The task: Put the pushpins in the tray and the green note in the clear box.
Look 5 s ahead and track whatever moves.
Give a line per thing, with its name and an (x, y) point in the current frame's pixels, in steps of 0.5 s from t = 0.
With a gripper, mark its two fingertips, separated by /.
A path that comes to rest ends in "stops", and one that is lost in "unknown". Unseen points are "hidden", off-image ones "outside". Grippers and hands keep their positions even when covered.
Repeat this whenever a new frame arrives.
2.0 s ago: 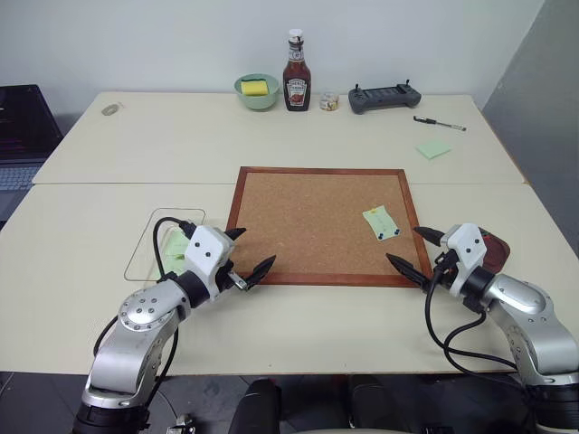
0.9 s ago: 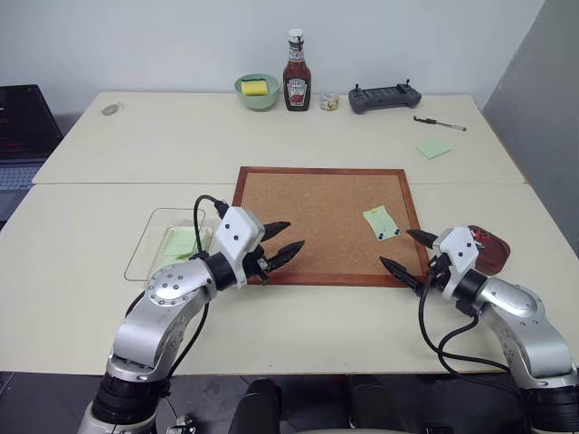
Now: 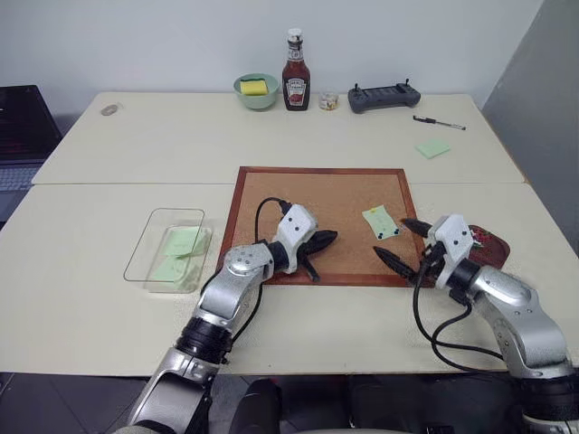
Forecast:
yellow pushpin: (374, 211) (378, 211) (377, 211) (375, 209) hidden hidden hidden hidden (489, 252) hidden hidden
right gripper: (373, 246)/(400, 220) (365, 214)/(392, 195) (368, 215)/(380, 206) (371, 212)/(375, 207) (367, 203)/(369, 200) (428, 200)/(430, 197) (486, 238)/(488, 235) (491, 246)/(498, 240) (473, 243)/(497, 228) (438, 239)/(456, 227) (403, 236)/(415, 225)

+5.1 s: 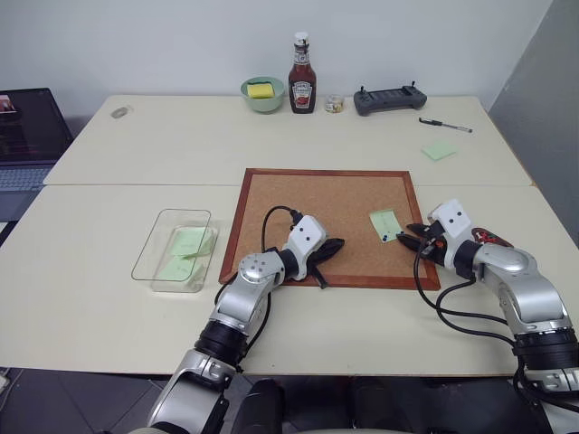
blue pushpin: (401, 233) hidden hidden hidden hidden (467, 247) (467, 247) hidden hidden hidden hidden
right gripper: (396, 235)/(406, 225) (408, 229)/(414, 222) (422, 222)/(425, 218) (454, 229)/(455, 226) (478, 247)/(480, 244) (483, 244)/(500, 231) (477, 232)/(502, 215) (425, 236)/(445, 218) (382, 243)/(398, 224) (378, 241)/(387, 230) (380, 238)/(384, 233)

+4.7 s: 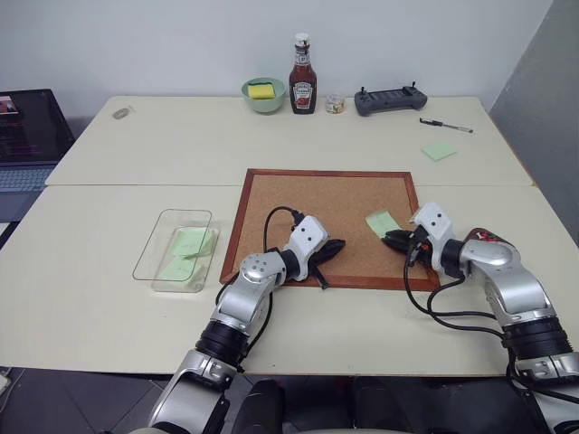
green paper note: (385, 226) (385, 225) (383, 212) (382, 202) (377, 194) (373, 190) (370, 188) stops
left gripper: (346, 241)/(346, 243) (345, 240)/(345, 242) (345, 240)/(345, 242) (340, 223)/(349, 232) (352, 202)/(375, 207) (365, 190)/(382, 193) (376, 179)/(382, 181) (376, 181)/(378, 183) (375, 183)/(377, 185) (374, 181)/(375, 183) (371, 178)/(373, 180)
right gripper: (381, 240)/(385, 233) (380, 237)/(384, 233) (380, 222)/(383, 218) (379, 213)/(382, 210) (374, 208)/(376, 205) (371, 206)/(373, 203) (368, 205)/(370, 202) (366, 206)/(368, 202) (363, 205)/(366, 201) (364, 201)/(367, 197) (370, 194)/(373, 191)

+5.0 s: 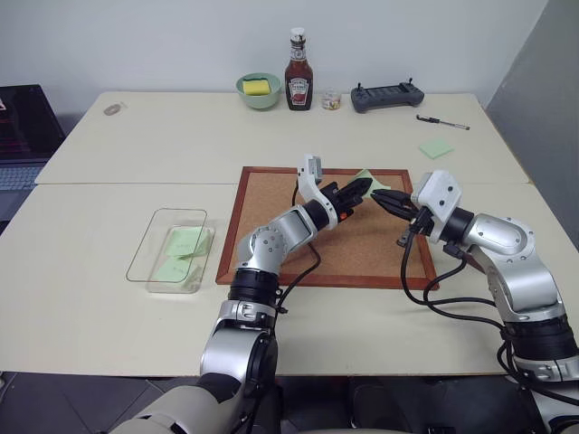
green paper note: (368, 184) (368, 184) (369, 184) (371, 185) (372, 188) (372, 192) (371, 200) (370, 205) (368, 204) (353, 192) (215, 172)
left gripper: (371, 178)/(373, 180) (372, 178)/(374, 180) (372, 179)/(374, 181) (371, 181)/(373, 183) (370, 182)/(372, 184) (369, 185)/(371, 187) (370, 192)/(372, 194) (370, 196)/(371, 199) (368, 195)/(370, 197) (353, 183)/(355, 185) (214, 162)/(216, 165)
right gripper: (370, 194)/(373, 191) (371, 189)/(373, 185) (376, 185)/(378, 182) (380, 184)/(382, 181) (386, 182)/(388, 180) (408, 197)/(410, 194) (462, 224)/(463, 222) (489, 245)/(494, 240) (480, 245)/(497, 229) (449, 239)/(474, 210) (315, 228)/(327, 187)

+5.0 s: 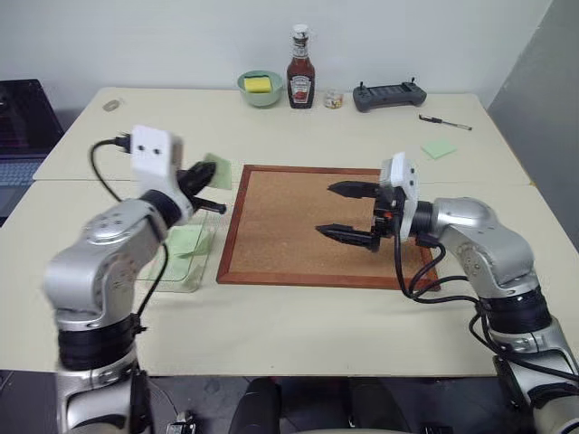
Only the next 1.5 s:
green paper note: (215, 172) (177, 223) (165, 257) hidden
left gripper: (214, 162)/(216, 165) (172, 212)/(176, 215) (133, 231)/(162, 231) (188, 200)/(227, 208)
right gripper: (315, 228)/(327, 187) (300, 242)/(306, 199) (293, 249)/(296, 205) (320, 231)/(334, 196)

